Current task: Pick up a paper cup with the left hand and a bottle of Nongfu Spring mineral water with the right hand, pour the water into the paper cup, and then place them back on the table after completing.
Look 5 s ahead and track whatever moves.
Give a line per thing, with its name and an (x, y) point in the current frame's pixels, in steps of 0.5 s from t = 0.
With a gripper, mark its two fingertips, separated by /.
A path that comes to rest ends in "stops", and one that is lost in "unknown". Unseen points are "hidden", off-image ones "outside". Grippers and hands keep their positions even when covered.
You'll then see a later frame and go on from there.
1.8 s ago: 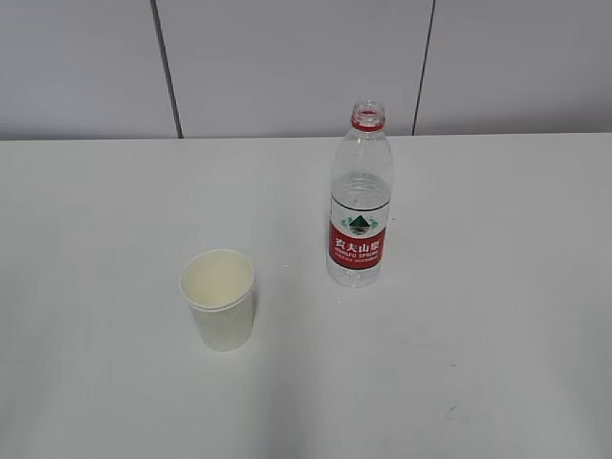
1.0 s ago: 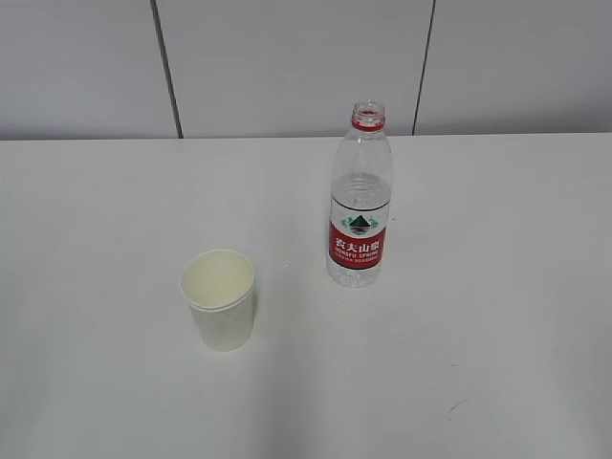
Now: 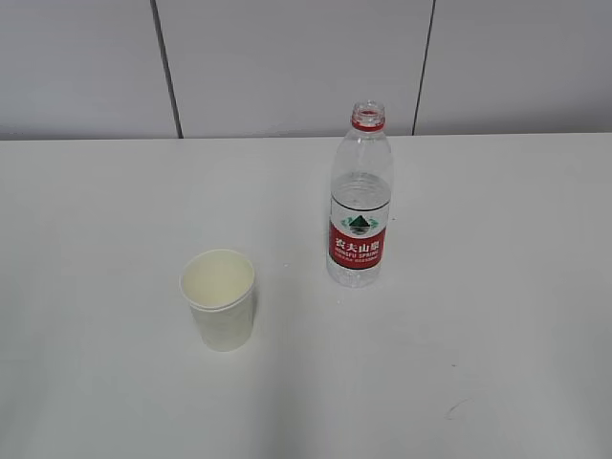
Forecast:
robot's left gripper: outside outside outside outside outside outside outside/(42, 197) (13, 214)/(63, 224) (20, 234)/(69, 245) (70, 275)/(113, 290) (112, 306)/(147, 330)
robot's right gripper: outside outside outside outside outside outside outside outside (573, 220)/outside (553, 229)/outside (552, 229)/(610, 205)

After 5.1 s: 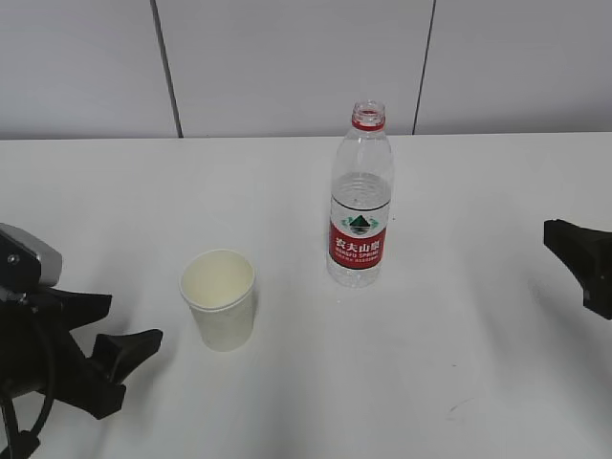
robot's left gripper: (117, 310)/(150, 335) (137, 306)/(176, 334) (147, 327)/(184, 357) (161, 307)/(197, 338) (193, 290)/(224, 325) (208, 285)/(239, 320) (213, 289)/(235, 315) (213, 290)/(235, 315) (213, 289)/(235, 315) (211, 287)/(233, 311) (210, 286)/(232, 310)
robot's right gripper: (552, 229)/(610, 205) (552, 230)/(610, 207) (545, 229)/(604, 205) (545, 229)/(604, 205) (545, 229)/(604, 205) (543, 231)/(601, 206) (532, 231)/(589, 204) (453, 235)/(497, 206) (383, 224)/(422, 192) (360, 222)/(396, 194) (351, 232)/(385, 205)

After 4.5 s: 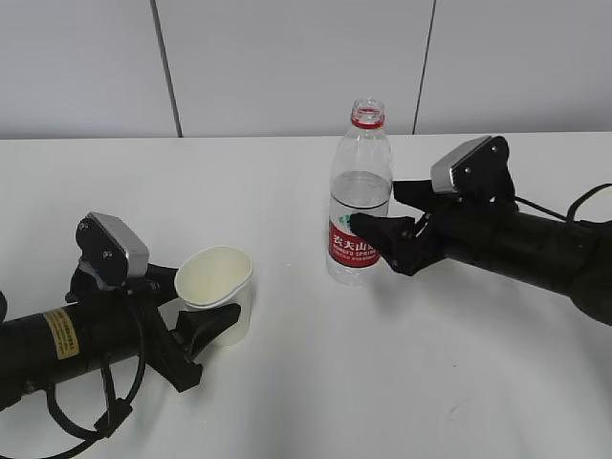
white paper cup: (215, 296) (213, 293) (210, 290) (209, 288) (218, 292) (224, 290) (235, 295) (250, 302) (259, 314) (257, 325) (254, 336)
clear water bottle with red label: (360, 195) (359, 193) (359, 192) (359, 190) (351, 193) (343, 190) (336, 188) (328, 188) (323, 189) (324, 193) (325, 196)
robot's left gripper: (211, 287)/(233, 311) (210, 286)/(232, 310) (204, 281)/(228, 303) (203, 279)/(227, 301) (213, 286)/(235, 309) (218, 269)/(237, 295) (232, 286)/(248, 315) (245, 280)/(260, 310) (257, 301)/(270, 333) (253, 307)/(266, 339) (251, 320)/(263, 352)
robot's right gripper: (359, 222)/(395, 193) (350, 233)/(384, 206) (332, 230)/(364, 203) (331, 230)/(354, 210) (328, 234)/(343, 217) (335, 223)/(348, 199) (335, 203)/(344, 174) (325, 188)/(332, 158) (327, 187)/(330, 157) (329, 185)/(330, 156) (331, 182)/(330, 155)

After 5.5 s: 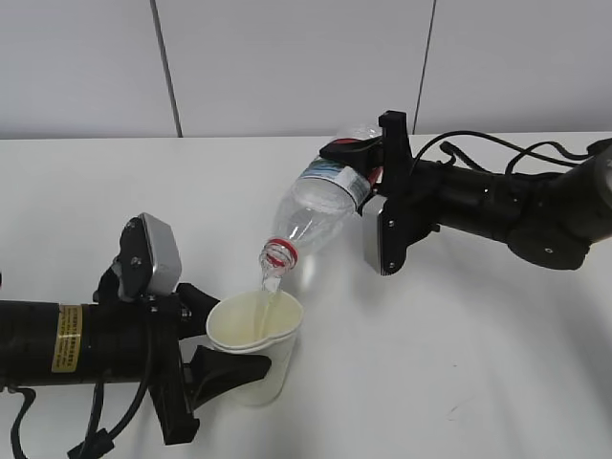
white paper cup: (254, 346) (254, 351) (253, 353) (253, 354) (243, 296) (215, 244) (203, 257) (211, 251) (224, 241) (229, 242) (232, 243)
clear water bottle with red label: (326, 196) (327, 196) (325, 191) (325, 188) (332, 154) (347, 132) (369, 151) (370, 172) (367, 191) (376, 195) (390, 202)
robot's left gripper: (251, 329)/(262, 362) (251, 332)/(262, 366) (250, 334)/(261, 368) (249, 335)/(260, 369) (247, 273)/(263, 300) (205, 231)/(230, 249) (193, 260)/(218, 275) (218, 238)/(240, 252) (223, 237)/(245, 252) (225, 259)/(254, 283) (198, 262)/(228, 287)
robot's right gripper: (332, 178)/(330, 151) (333, 175)/(331, 149) (331, 169)/(329, 143) (331, 165)/(329, 139) (320, 186)/(331, 158) (321, 164)/(338, 151) (342, 179)/(360, 171) (341, 212)/(359, 199) (341, 225)/(359, 211) (335, 228)/(366, 205) (363, 252)/(398, 234)

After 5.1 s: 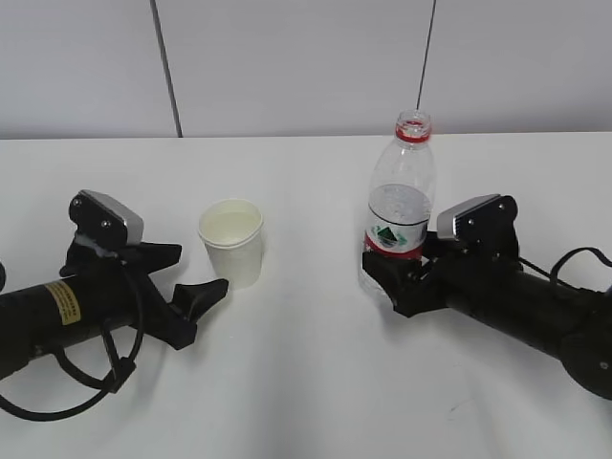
clear water bottle with red label: (399, 208) (412, 219) stops
robot's left gripper: (190, 260)/(221, 285) (184, 270)/(215, 295) (176, 272)/(207, 298) (99, 232)/(139, 249) (51, 213)/(95, 223) (19, 212)/(66, 221) outside/(34, 234) outside/(36, 239) outside/(11, 239) outside outside
robot's right gripper: (370, 259)/(406, 240) (384, 285)/(425, 265) (425, 303)/(473, 284) (493, 281)/(549, 273) (529, 245)/(579, 248) (539, 222)/(591, 220) (587, 229)/outside (576, 227)/outside (596, 247)/outside outside outside

